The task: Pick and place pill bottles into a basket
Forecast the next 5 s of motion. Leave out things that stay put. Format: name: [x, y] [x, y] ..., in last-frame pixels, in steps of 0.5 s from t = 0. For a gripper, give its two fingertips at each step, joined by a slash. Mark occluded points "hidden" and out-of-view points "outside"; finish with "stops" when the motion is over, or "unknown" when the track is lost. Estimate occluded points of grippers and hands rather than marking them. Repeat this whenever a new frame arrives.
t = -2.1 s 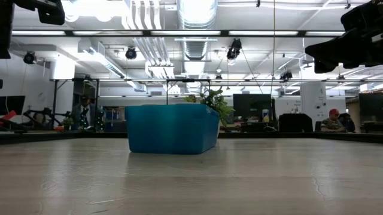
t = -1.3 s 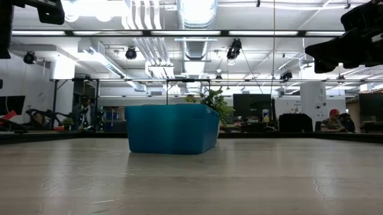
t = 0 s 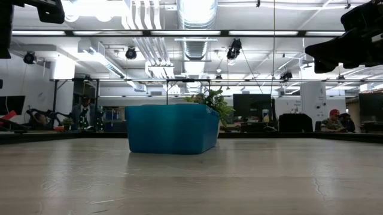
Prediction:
robot's left gripper: outside outside outside outside outside outside outside outside outside outside [78, 11]/[78, 10]

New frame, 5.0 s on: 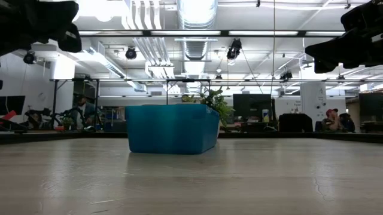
robot's left gripper: [78, 11]/[78, 10] [90, 37]/[90, 36] [92, 50]/[92, 50] [91, 67]/[91, 67] [91, 72]/[91, 72] [91, 77]/[91, 77] [91, 84]/[90, 84] [90, 94]/[89, 94] [87, 110]/[86, 110] [81, 127]/[81, 127] [75, 142]/[74, 142]

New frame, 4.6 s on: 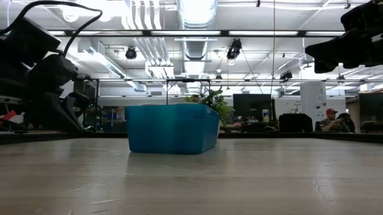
robot's left gripper: [80, 130]/[79, 130] [74, 145]/[73, 145] [72, 148]/[72, 148] [84, 135]/[83, 135] stops

